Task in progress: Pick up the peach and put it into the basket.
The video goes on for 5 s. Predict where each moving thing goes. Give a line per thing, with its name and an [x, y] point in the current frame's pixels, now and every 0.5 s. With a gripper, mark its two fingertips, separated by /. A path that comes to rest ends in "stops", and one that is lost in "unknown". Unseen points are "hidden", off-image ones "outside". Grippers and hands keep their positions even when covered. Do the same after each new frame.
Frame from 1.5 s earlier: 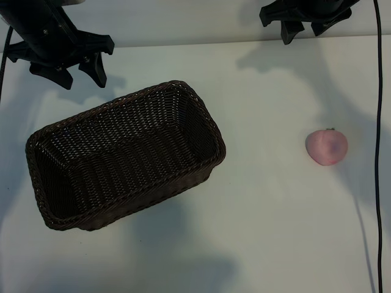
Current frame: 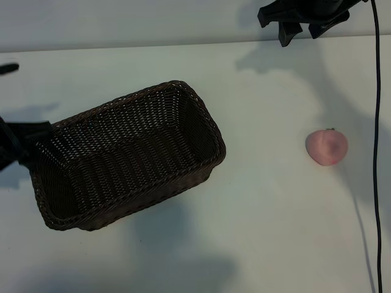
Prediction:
dark brown wicker basket: [125, 155] [125, 155] [125, 155] [134, 152] [141, 150] [155, 157] [163, 139] [169, 116] [185, 118] [193, 120] [194, 120]
robot's left gripper: outside/[28, 166] [16, 180]/[51, 168] [48, 191]/[79, 180] [56, 188]/[77, 182] [64, 184]/[78, 179] [86, 175]/[94, 172] [79, 124]/[88, 122] [102, 119]/[110, 118] [124, 125]/[132, 123] [128, 128]/[135, 127] [119, 118]/[145, 113]
robot's right gripper: [281, 42]/[308, 35] [280, 42]/[307, 36] [280, 42]/[307, 36] [279, 42]/[306, 36] [278, 43]/[306, 36] [278, 43]/[306, 36] [274, 43]/[301, 38] stops

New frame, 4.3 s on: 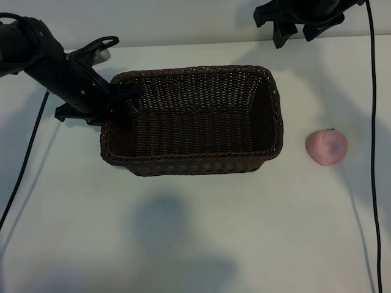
pink peach: [327, 146] [327, 146] [327, 146] [327, 146] [327, 146] [327, 146] [327, 146] [327, 146] [327, 147] [330, 147] [331, 117]
robot's left gripper: [128, 129]/[135, 128] [126, 124]/[139, 122] [100, 111]/[129, 108] [60, 104]/[91, 105] [44, 107]/[76, 109] [41, 104]/[73, 106] stops
robot's right gripper: [274, 43]/[301, 38] [274, 43]/[301, 38] [274, 43]/[301, 38] [274, 43]/[301, 38] [274, 43]/[301, 38] [272, 43]/[299, 39] [275, 46]/[301, 42] [314, 96]/[341, 89] [308, 145]/[332, 139] [323, 148]/[327, 147] [333, 129]/[336, 129]

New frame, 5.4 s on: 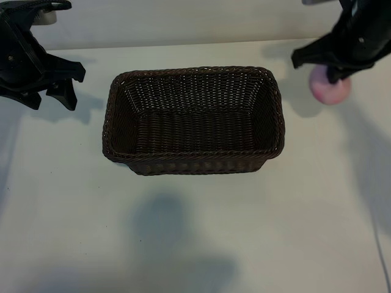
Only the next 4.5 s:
pink peach: [330, 84] [265, 92] [241, 112] [217, 131] [215, 135] [213, 137] stops
robot's right gripper: [330, 79]/[332, 78] [257, 83]/[260, 83] [211, 112]/[213, 112] [206, 128]/[212, 126] [193, 105]/[217, 96] [209, 79]/[233, 69] [256, 56]/[281, 49] [284, 54]/[309, 48] [294, 64]/[319, 58] [294, 64]/[319, 58]

